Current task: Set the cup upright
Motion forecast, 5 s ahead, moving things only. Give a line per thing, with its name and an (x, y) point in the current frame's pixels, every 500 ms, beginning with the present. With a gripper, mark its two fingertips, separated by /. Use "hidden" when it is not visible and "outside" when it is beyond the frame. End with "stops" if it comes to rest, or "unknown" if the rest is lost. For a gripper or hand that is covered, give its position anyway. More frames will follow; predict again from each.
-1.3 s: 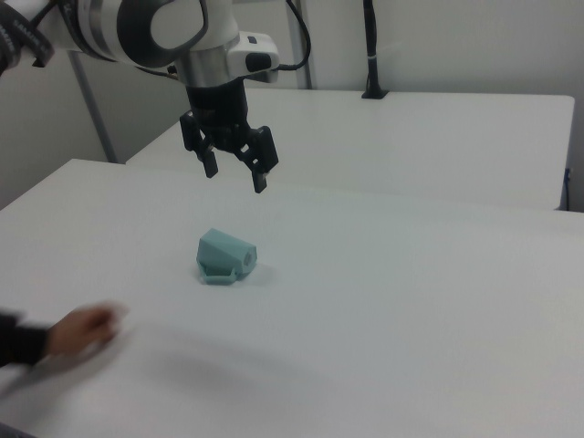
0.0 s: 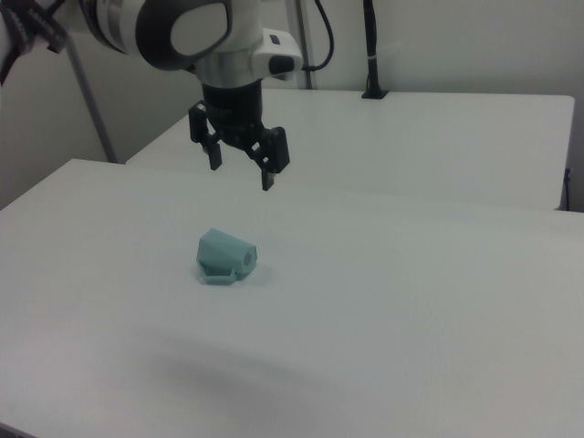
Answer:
teal mug: (225, 255) (225, 255) (225, 255) (225, 255) (225, 255) (225, 255) (225, 255) (226, 257) (226, 258) (221, 248) (214, 235)
gripper: (267, 185)/(220, 166) (248, 152)/(202, 149) (230, 159)/(200, 168) (205, 175)/(187, 195) (197, 200)/(182, 222) (206, 220)/(192, 243) (220, 225)/(206, 248) (231, 233)/(219, 252) (234, 239)/(230, 245) (226, 235)/(224, 239) (220, 219)/(220, 220)

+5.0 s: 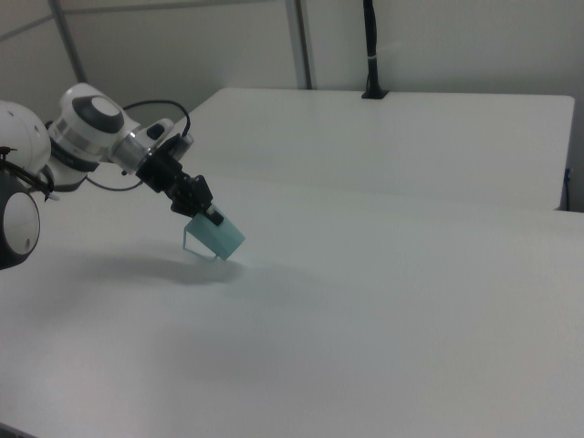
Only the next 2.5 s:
teal mug: (214, 234) (218, 250) (223, 267) (224, 274) stops
gripper: (220, 221)/(219, 221) (210, 222)/(209, 222) (240, 258)/(239, 257) (241, 280)/(238, 278) (251, 273)/(224, 255) (243, 209)/(212, 192)

